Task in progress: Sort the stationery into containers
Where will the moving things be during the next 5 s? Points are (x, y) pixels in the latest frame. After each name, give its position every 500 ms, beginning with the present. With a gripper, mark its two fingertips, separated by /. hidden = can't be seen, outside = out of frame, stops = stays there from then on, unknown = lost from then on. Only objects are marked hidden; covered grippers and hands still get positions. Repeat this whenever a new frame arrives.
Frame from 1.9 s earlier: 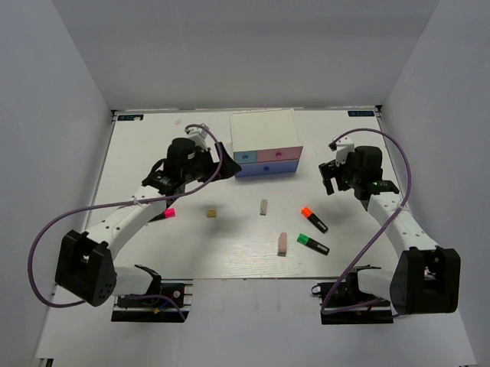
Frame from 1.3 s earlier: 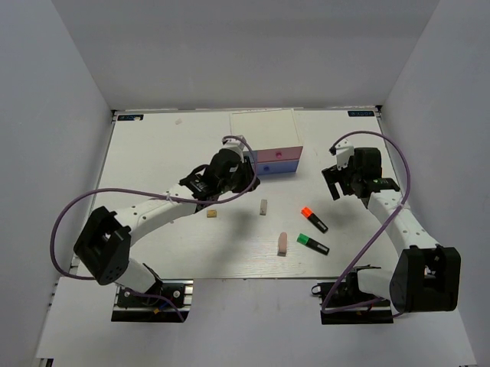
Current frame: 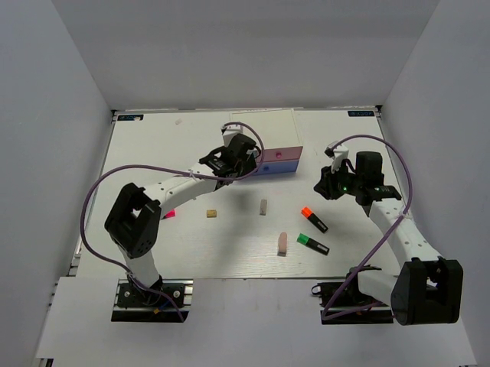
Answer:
robot's left gripper: (240, 167)/(253, 164) (240, 165)/(251, 163) (239, 159)/(248, 156) (243, 158)/(247, 157) (244, 173)/(249, 172) (237, 190)/(254, 189) (207, 215)/(223, 212) (204, 220)/(223, 211) (201, 217)/(217, 209) (213, 210)/(215, 209) (217, 198)/(220, 197)
robot's right gripper: (314, 188)/(318, 185) (315, 189)/(319, 186) (314, 189)/(319, 186) (314, 190)/(319, 187) (313, 192)/(319, 188) (302, 207)/(310, 194) (294, 221)/(294, 215) (289, 218)/(289, 212) stops

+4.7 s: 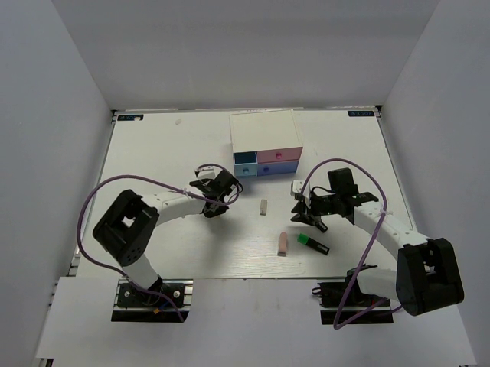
robot's left gripper: (214, 211)/(217, 210) (225, 175)/(228, 174) (245, 155)/(248, 154) (244, 149)/(247, 149) (238, 154)/(252, 151) (244, 145)/(244, 145) (189, 205)/(203, 198) (183, 220)/(196, 212) (180, 223)/(192, 213) (178, 224)/(190, 214) (176, 227)/(188, 217)
robot's right gripper: (290, 219)/(291, 212) (290, 219)/(291, 212) (290, 218)/(291, 211) (291, 221)/(292, 213) (291, 221)/(292, 212) (288, 223)/(288, 207) (276, 214)/(273, 203) (271, 213)/(262, 199) (269, 208)/(258, 199) (268, 213)/(255, 204) (265, 213)/(259, 210)

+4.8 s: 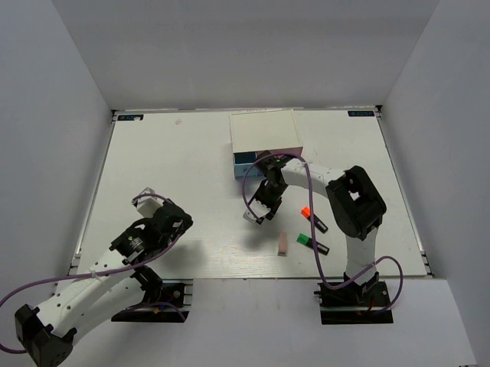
grey-white eraser: hidden hidden (247, 187) (237, 159) (240, 155) hidden hidden hidden hidden hidden hidden
robot's left gripper: (177, 226)/(189, 216) (176, 227)/(189, 217) (180, 231)/(195, 218) (183, 229)/(198, 216) stops
robot's right gripper: (265, 213)/(256, 207) (267, 220)/(263, 217) (243, 190)/(242, 186) (234, 160)/(234, 156) (237, 156)/(238, 152) (240, 157)/(242, 150) (242, 159)/(242, 159) (246, 173)/(246, 173) (246, 165)/(246, 165) (248, 164)/(248, 161) (267, 173)/(270, 170)

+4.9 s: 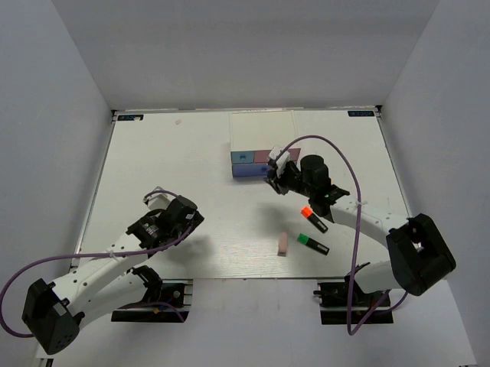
pink-capped highlighter: hidden hidden hidden hidden hidden hidden hidden (159, 216) (159, 216) (164, 206) (208, 153)
robot's left gripper: (185, 230)/(200, 216) (185, 230)/(201, 216) (186, 229)/(201, 215) (186, 229)/(201, 215) (186, 229)/(201, 215) (181, 235)/(199, 218) (175, 229)/(191, 209) (163, 221)/(174, 199) (165, 226)/(172, 207) (170, 215)/(172, 209) (205, 166)/(211, 164)
robot's right gripper: (264, 178)/(267, 172) (267, 161)/(276, 160) (271, 155)/(278, 156) (275, 159)/(281, 159) (276, 156)/(280, 156) (279, 167)/(283, 167) (272, 176)/(286, 175) (283, 197)/(292, 193) (286, 197)/(296, 192) (287, 198)/(302, 190) (296, 196)/(297, 195)

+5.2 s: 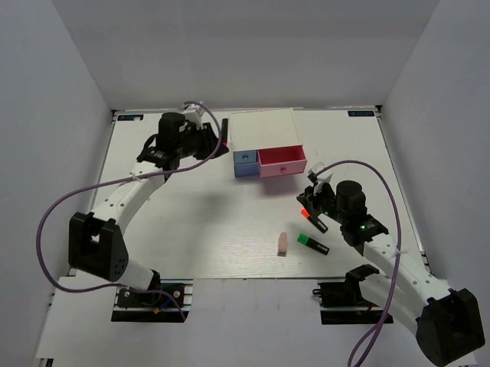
pink-capped highlighter: (224, 134) (278, 132) (282, 146) hidden hidden hidden hidden hidden hidden hidden hidden
orange-capped highlighter: (315, 220) (315, 220) (315, 220) (315, 220) (315, 220) (313, 220) (311, 222) (301, 179) (289, 155) (284, 155) (282, 160)
robot's left gripper: (223, 149)/(228, 149) (269, 142)/(273, 146) (271, 153)/(275, 158) (268, 149)/(277, 159) (258, 139)/(278, 152) (236, 182)/(258, 185) (235, 193)/(256, 192) (235, 194)/(256, 193) (230, 201)/(251, 200) stops
robot's right gripper: (297, 197)/(299, 195) (302, 196)/(306, 193) (306, 196)/(311, 193) (304, 197)/(315, 191) (305, 210)/(317, 201) (307, 221)/(315, 214) (307, 223)/(311, 218) (295, 179)/(297, 171) (282, 145)/(283, 137) (279, 159)/(279, 149) (284, 156)/(284, 156)

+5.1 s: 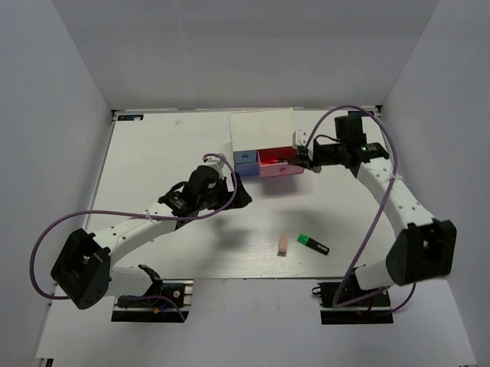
green-capped highlighter: (313, 244) (314, 243) (315, 241) (316, 239) (300, 198) (281, 159) (279, 156) hidden hidden hidden hidden
robot's right gripper: (287, 163)/(287, 163) (303, 236)/(306, 223) (305, 243)/(311, 229) (307, 238)/(309, 233) (289, 182)/(291, 175) (269, 159)/(270, 151) (270, 157)/(271, 146) (275, 152)/(275, 152) (280, 176)/(280, 176) (275, 170)/(275, 170) (267, 161)/(267, 161)

